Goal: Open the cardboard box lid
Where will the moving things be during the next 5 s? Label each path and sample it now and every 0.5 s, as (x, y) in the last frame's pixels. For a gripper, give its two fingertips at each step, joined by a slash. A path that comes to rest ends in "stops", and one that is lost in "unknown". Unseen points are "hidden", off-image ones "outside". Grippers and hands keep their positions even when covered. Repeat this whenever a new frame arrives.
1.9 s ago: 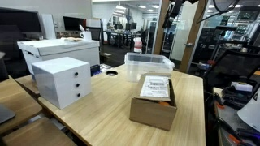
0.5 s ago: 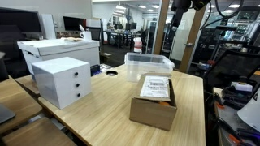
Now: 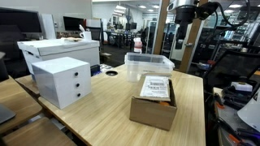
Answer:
gripper: (177, 49)/(179, 49) (186, 64)/(188, 65) (183, 73)/(188, 76) (179, 78)/(185, 81) (179, 82)/(183, 84) (178, 84)/(180, 85) (178, 86)/(178, 87) (175, 86)/(175, 87) (172, 87)/(172, 87) (170, 89)/(171, 89) (172, 92)/(172, 92)

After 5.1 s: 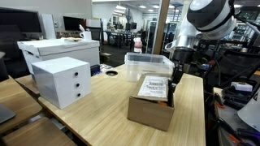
brown cardboard box: (152, 102) (148, 100) (144, 98) (143, 97) (141, 95) (139, 93) (137, 93) (136, 93) (136, 94) (137, 96) (138, 97)
gripper: (171, 92)/(172, 92) (166, 90)/(166, 90) (156, 78)/(156, 78) (146, 67)/(146, 67) (140, 65)/(140, 65) (135, 63)/(135, 63) (131, 64)/(131, 64) (125, 68)/(125, 68) (122, 74)/(122, 74) (122, 80)/(122, 80) (120, 81)/(120, 81)

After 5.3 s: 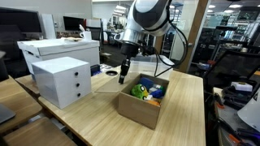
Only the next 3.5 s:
gripper: (121, 83)/(121, 83) (123, 84)/(123, 84) (131, 68)/(131, 68) (141, 43)/(144, 43) (155, 27)/(155, 25) (165, 18)/(164, 15) (171, 20)/(170, 18) (172, 22)/(171, 20)

